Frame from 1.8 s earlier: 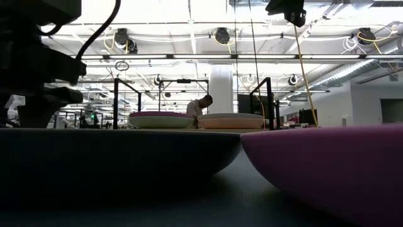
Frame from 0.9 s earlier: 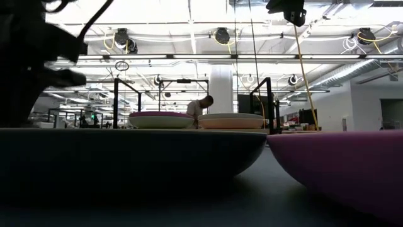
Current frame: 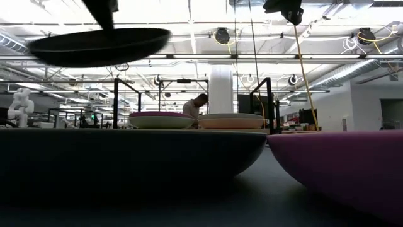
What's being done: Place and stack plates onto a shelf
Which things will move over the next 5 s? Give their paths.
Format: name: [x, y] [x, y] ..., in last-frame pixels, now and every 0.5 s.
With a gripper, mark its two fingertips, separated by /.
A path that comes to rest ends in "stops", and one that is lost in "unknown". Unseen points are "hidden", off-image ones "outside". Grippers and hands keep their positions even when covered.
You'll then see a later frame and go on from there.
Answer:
black plate: [100, 47] [153, 48] [179, 54] [172, 60] [172, 65] [169, 80] [166, 95] [164, 102] [163, 107] [162, 111] [162, 112]
robot's left gripper: [113, 39]/[113, 39] [153, 47]/[154, 46] [154, 55]/[155, 54] [153, 62]/[154, 62] [160, 55]/[161, 55] [162, 72]/[163, 72] [159, 90]/[160, 90] [160, 97]/[160, 97] [160, 97]/[160, 97] [161, 94]/[163, 92] [176, 76]/[176, 74]
robot's right gripper: [264, 8]/[264, 12] [263, 12]/[263, 16] [260, 16]/[261, 19] [251, 10]/[253, 14] [247, 1]/[248, 5] stops

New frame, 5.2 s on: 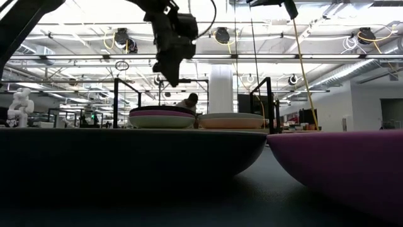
robot's left gripper: [176, 87]/[177, 85] [166, 108]/[168, 107] [174, 109]/[176, 108] [163, 122]/[165, 121] [169, 123]/[171, 123] [162, 125]/[164, 125] [161, 111]/[163, 111] [166, 92]/[168, 91] [175, 60]/[177, 58] [180, 54]/[182, 51] [183, 50]/[185, 47]
robot's right gripper: [247, 2]/[249, 6] [246, 2]/[248, 5] [246, 1]/[248, 5] [246, 1]/[248, 5] [246, 1]/[248, 5] [246, 1]/[248, 5] [250, 17]/[253, 20] [278, 47]/[281, 49] [284, 95]/[284, 95] [286, 115]/[286, 115] [275, 122]/[275, 122]

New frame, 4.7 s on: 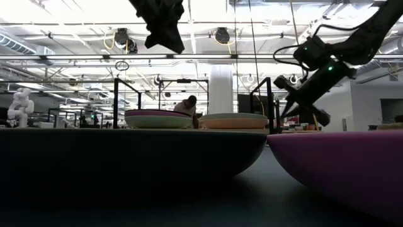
robot's left gripper: [181, 52]/[183, 49] [183, 49]/[185, 46] [184, 48]/[186, 45] [184, 48]/[186, 45] [184, 48]/[186, 45] [166, 44]/[168, 40] [158, 14]/[160, 7] [159, 13]/[161, 7] [166, 28]/[169, 24] [168, 35]/[171, 31] [167, 32]/[169, 28]
robot's right gripper: [282, 118]/[282, 118] [272, 121]/[272, 121] [268, 123]/[268, 123] [266, 122]/[266, 122] [264, 122]/[264, 122] [280, 107]/[280, 107] [282, 78]/[282, 78] [271, 90]/[271, 90] [268, 103]/[268, 103] [269, 105]/[269, 105] [263, 85]/[263, 85]

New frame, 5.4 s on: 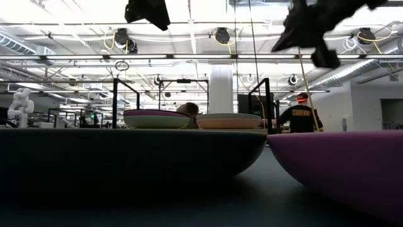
pink plate: hidden hidden hidden hidden hidden [139, 129] [167, 83] [195, 37] [211, 13] [216, 18] [208, 51]
robot's left gripper: [166, 29]/[167, 24] [136, 26]/[137, 20] [64, 47]/[63, 44] [11, 56]/[10, 51] [4, 51]/[3, 46] [8, 52]/[8, 46] [26, 52]/[27, 47] [36, 51]/[37, 47] [38, 52]/[39, 47] stops
robot's right gripper: [272, 53]/[272, 53] [285, 30]/[285, 30] [229, 71]/[229, 71] [196, 107]/[205, 116] [194, 134]/[205, 143] [195, 149]/[196, 150] [205, 98]/[205, 98] [234, 48]/[234, 48] [244, 25]/[244, 25] [246, 23]/[246, 23] [236, 58]/[236, 58]

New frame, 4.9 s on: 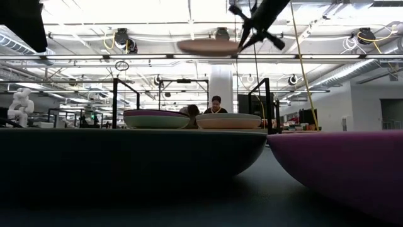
pink plate: [209, 48] [205, 66] [210, 67] [214, 68] [217, 78] [221, 95] [223, 109] [224, 115] stops
robot's left gripper: [41, 52]/[41, 47] [40, 50]/[42, 45] [45, 49]/[45, 44] [70, 57]/[71, 54] [108, 60]/[110, 56] [112, 66]/[114, 62] [116, 68]/[119, 65] [124, 73]/[127, 70] [132, 72]/[135, 69] stops
robot's right gripper: [238, 51]/[238, 51] [234, 67]/[234, 67] [245, 78]/[246, 78] [239, 62]/[239, 62] [238, 68]/[238, 68] [237, 90]/[237, 90] [238, 90]/[239, 90] [237, 72]/[241, 74] [228, 64]/[228, 66] [235, 99]/[235, 99] [234, 108]/[234, 108]

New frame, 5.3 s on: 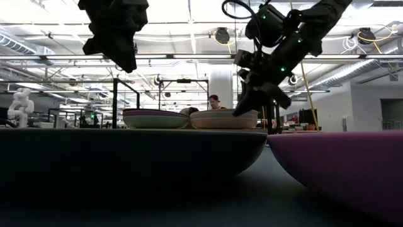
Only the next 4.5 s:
robot's left gripper: [132, 72]/[135, 69] [131, 72]/[135, 69] [131, 72]/[135, 69] [134, 74]/[138, 71] [146, 68]/[148, 64] [137, 64]/[140, 59] [116, 48]/[120, 41] [96, 62]/[105, 50] [82, 67]/[104, 46] [60, 99]/[88, 82]
robot's right gripper: [235, 115]/[235, 115] [235, 119]/[235, 119] [239, 118]/[239, 118] [233, 108]/[233, 108] [231, 74]/[231, 74] [250, 51]/[250, 51] [279, 52]/[279, 52] [311, 50]/[311, 50] [353, 47]/[353, 47] [399, 20]/[398, 29]

